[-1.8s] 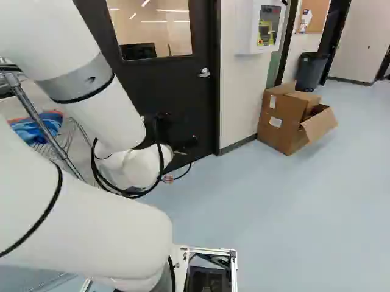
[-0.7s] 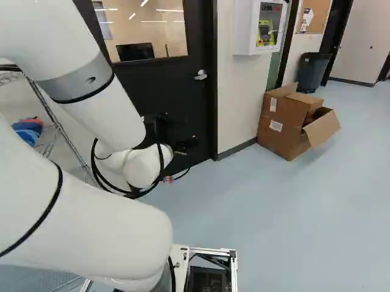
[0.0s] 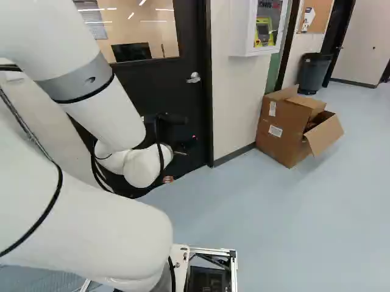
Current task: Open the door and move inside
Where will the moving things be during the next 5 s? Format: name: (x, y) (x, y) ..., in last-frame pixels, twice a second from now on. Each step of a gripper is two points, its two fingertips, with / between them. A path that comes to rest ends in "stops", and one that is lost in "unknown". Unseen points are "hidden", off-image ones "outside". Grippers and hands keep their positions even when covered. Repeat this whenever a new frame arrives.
black door with window: (141, 90) (134, 93) (138, 94) (151, 95) (155, 97) (148, 100) (142, 103) stops
robot gripper: (197, 141)/(191, 142) (197, 141)/(191, 142) (197, 141)/(191, 142) (197, 141)/(191, 142) (197, 141)/(191, 142) (197, 141)/(191, 142) (197, 141)/(191, 142) (198, 137)/(192, 138) (199, 131)/(193, 132) (201, 123)/(195, 125) (204, 114)/(198, 115)

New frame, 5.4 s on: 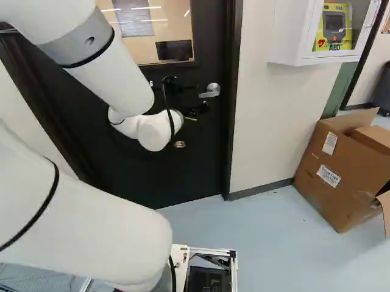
robot gripper: (208, 106)/(202, 108) (207, 96)/(201, 97) (203, 86)/(198, 87) (203, 83)/(197, 84) (204, 83)/(199, 85) (207, 84)/(201, 85) (208, 84)/(202, 85) (209, 84)/(204, 85) (210, 88)/(204, 89) (210, 94)/(204, 94) (210, 100)/(205, 101)

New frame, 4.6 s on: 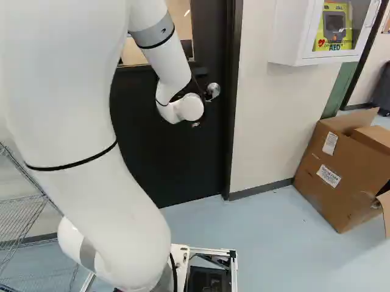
black door with window: (140, 103) (140, 103) (140, 103) (140, 103) (139, 102) (139, 101) (137, 100) (136, 99) stops
robot gripper: (210, 96)/(205, 96) (210, 102)/(205, 102) (211, 108)/(205, 109) (210, 108)/(205, 109) (213, 108)/(207, 108) (215, 107)/(210, 107) (213, 105)/(208, 106) (209, 104)/(204, 104) (205, 102)/(200, 103) (201, 103)/(196, 104) (195, 104)/(190, 105)

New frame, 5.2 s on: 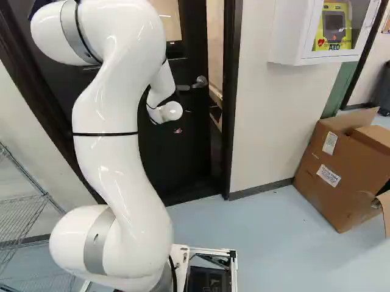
black door with window: (134, 99) (134, 99) (132, 98) (131, 97) (129, 96) (127, 95) stops
robot gripper: (191, 105)/(186, 105) (180, 103)/(175, 104) (174, 102)/(169, 103) (169, 102)/(164, 102) (165, 101)/(161, 102) (165, 102)/(160, 103) (164, 103)/(159, 104) (167, 106)/(162, 106) (174, 109)/(169, 109) (180, 110)/(175, 111) (185, 112)/(180, 113)

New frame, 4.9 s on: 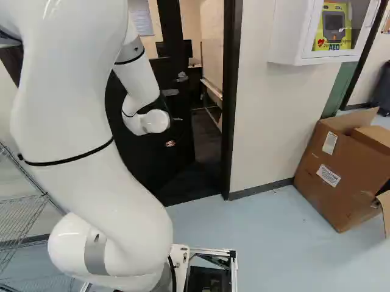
black door with window: (125, 94) (125, 94) (125, 94) (125, 94) (125, 94) (125, 94) (125, 94) (127, 95) (140, 95) (154, 96) (157, 97)
robot gripper: (185, 112)/(179, 113) (187, 114)/(182, 115) (190, 116)/(185, 117) (192, 120)/(186, 120) (194, 125)/(188, 125) stops

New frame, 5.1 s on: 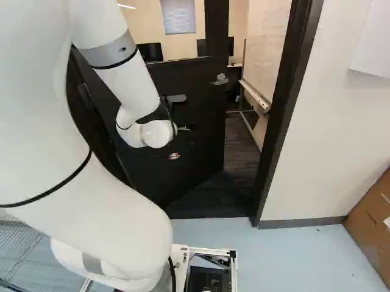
black door with window: (157, 97) (156, 99) (154, 100) (152, 101) (151, 102) (151, 102) (151, 102) (149, 101) (145, 100) (139, 98) (136, 97)
robot gripper: (194, 125)/(188, 125) (194, 125)/(188, 125) (194, 125)/(188, 125) (194, 125)/(188, 125) (194, 125)/(188, 125) (194, 124)/(189, 125) (196, 122)/(191, 123) (194, 120)/(189, 121) (192, 117)/(186, 118) (189, 115)/(184, 115) (188, 113)/(182, 114)

